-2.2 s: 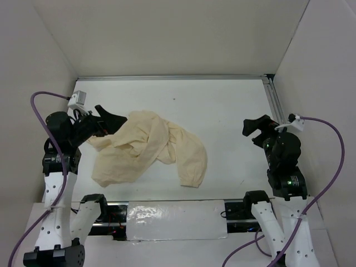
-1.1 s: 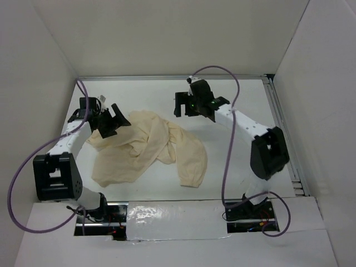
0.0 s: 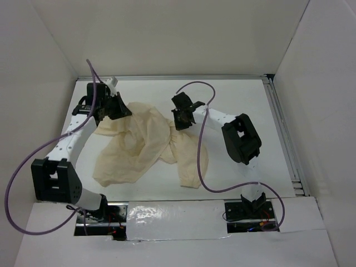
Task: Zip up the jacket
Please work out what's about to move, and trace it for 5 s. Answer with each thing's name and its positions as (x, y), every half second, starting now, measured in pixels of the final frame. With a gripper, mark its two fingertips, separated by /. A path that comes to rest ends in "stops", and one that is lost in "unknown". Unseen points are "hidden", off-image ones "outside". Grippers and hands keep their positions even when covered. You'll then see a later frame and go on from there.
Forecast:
cream hooded jacket: (149, 145) (159, 124) (170, 121) (179, 138) (182, 144) (182, 145) (183, 145) (183, 145) (186, 141) (193, 134) (194, 132)
robot's left gripper: (131, 113)/(131, 113) (118, 85)/(118, 85) (98, 65)/(98, 65) (138, 91)/(147, 87) (127, 115)/(142, 109) (132, 132)/(146, 125) (143, 125)/(143, 125) (137, 110)/(137, 110) (175, 82)/(175, 82) (178, 113)/(190, 111) (141, 149)/(156, 144)
robot's right gripper: (179, 129)/(179, 129) (214, 98)/(214, 98) (246, 97)/(246, 97) (221, 114)/(229, 116) (200, 121)/(218, 121) (189, 146)/(205, 145) (187, 148)/(188, 148) (202, 123)/(202, 123) (220, 91)/(220, 91) (226, 90)/(239, 99) (203, 135)/(221, 140)

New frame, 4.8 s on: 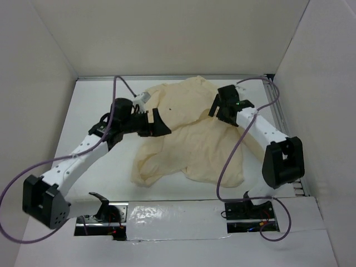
cream hooded jacket: (194, 133) (194, 131) (194, 129) (195, 125) (192, 123) (189, 122) (188, 125) (185, 133) (181, 139) stops
robot's left gripper: (157, 131)/(170, 131) (132, 166)/(147, 158) (141, 158)/(141, 158) (135, 146)/(135, 146) (119, 134)/(127, 128) (138, 128)/(150, 121) (150, 140)/(162, 133) (167, 102)/(175, 97) (166, 88)/(174, 85) (157, 135)/(166, 134) (157, 138)/(170, 133)
robot's right gripper: (214, 115)/(231, 122) (192, 147)/(208, 151) (210, 138)/(210, 138) (246, 89)/(246, 89) (239, 88)/(249, 98) (222, 110)/(237, 117) (213, 137)/(229, 143) (161, 182)/(177, 178) (175, 140)/(190, 140) (202, 117)/(219, 123) (211, 139)/(227, 144)

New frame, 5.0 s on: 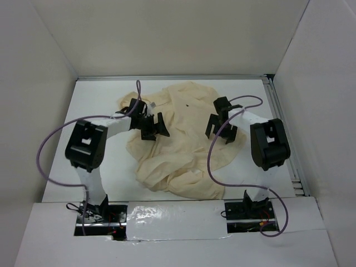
cream hooded jacket: (181, 141) (189, 138) (193, 133) (194, 132) (195, 131) (194, 129) (194, 130) (195, 131) (194, 131) (190, 130) (186, 129)
robot's left gripper: (156, 139)/(169, 135) (175, 104)/(184, 102) (160, 96)/(169, 93) (135, 145)/(146, 137) (147, 127)/(147, 127) (153, 79)/(153, 79) (149, 113)/(159, 109) (147, 129)/(160, 128) (149, 161)/(158, 159) (127, 117)/(127, 117) (109, 111)/(124, 104)
robot's right gripper: (210, 138)/(226, 143) (207, 157)/(224, 163) (190, 138)/(207, 141) (178, 154)/(194, 154) (184, 148)/(184, 148) (179, 137)/(179, 137) (202, 160)/(202, 160) (206, 150)/(220, 154) (187, 149)/(201, 146) (179, 160)/(179, 160) (167, 154)/(179, 154)

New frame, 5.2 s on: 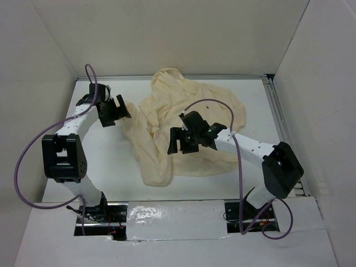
robot's left gripper: (115, 123)/(130, 116) (142, 156)/(156, 153) (152, 179)/(166, 179) (165, 177)/(165, 177) (170, 176)/(170, 176) (153, 176)/(153, 176) (136, 162)/(149, 156) (141, 159)/(157, 155) (138, 161)/(154, 156) (138, 161)/(154, 157) (140, 163)/(156, 159)
robot's right gripper: (168, 153)/(182, 152) (165, 152)/(178, 151) (161, 151)/(167, 151) (164, 154)/(166, 154) (178, 146)/(179, 146) (166, 142)/(167, 142) (155, 136)/(165, 134) (178, 144)/(191, 144) (179, 143)/(190, 145) (186, 146)/(186, 146) (195, 157)/(195, 157)

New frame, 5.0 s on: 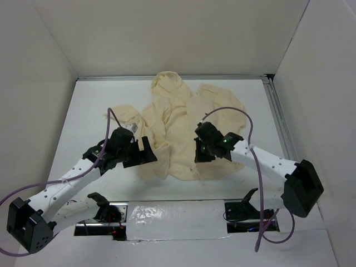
robot's left gripper: (140, 163)/(156, 159) (146, 166)/(162, 164) (146, 173)/(163, 172) (146, 175)/(163, 174) (153, 170)/(169, 170) (173, 156)/(185, 161) (189, 146)/(198, 153) (193, 152)/(193, 152) (184, 159)/(184, 159) (171, 169)/(182, 175) (147, 184)/(162, 183)
robot's right gripper: (195, 161)/(195, 161) (193, 184)/(202, 182) (195, 186)/(203, 185) (199, 188)/(199, 188) (193, 147)/(193, 147) (193, 137)/(193, 137) (190, 138)/(190, 138) (196, 136)/(196, 136) (192, 139)/(192, 139) (200, 141)/(200, 141) (202, 150)/(202, 150)

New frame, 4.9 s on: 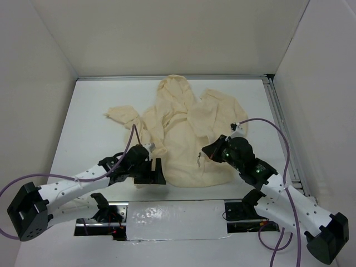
robot's left gripper: (151, 182)/(165, 182) (144, 183)/(158, 182) (146, 182)/(158, 181) (149, 179)/(161, 178) (149, 179)/(161, 178) (149, 179)/(161, 178) (150, 179)/(160, 178) (150, 179)/(160, 178) (148, 179)/(161, 179) (147, 181)/(160, 181) (150, 182)/(159, 182)
robot's right gripper: (203, 148)/(203, 148) (203, 153)/(203, 153) (201, 165)/(201, 165) (200, 172)/(205, 172) (202, 175)/(212, 175) (204, 175)/(210, 175) (204, 176)/(210, 176) (206, 178)/(208, 178) (206, 177)/(206, 177) (203, 171)/(203, 171) (203, 171)/(203, 171)

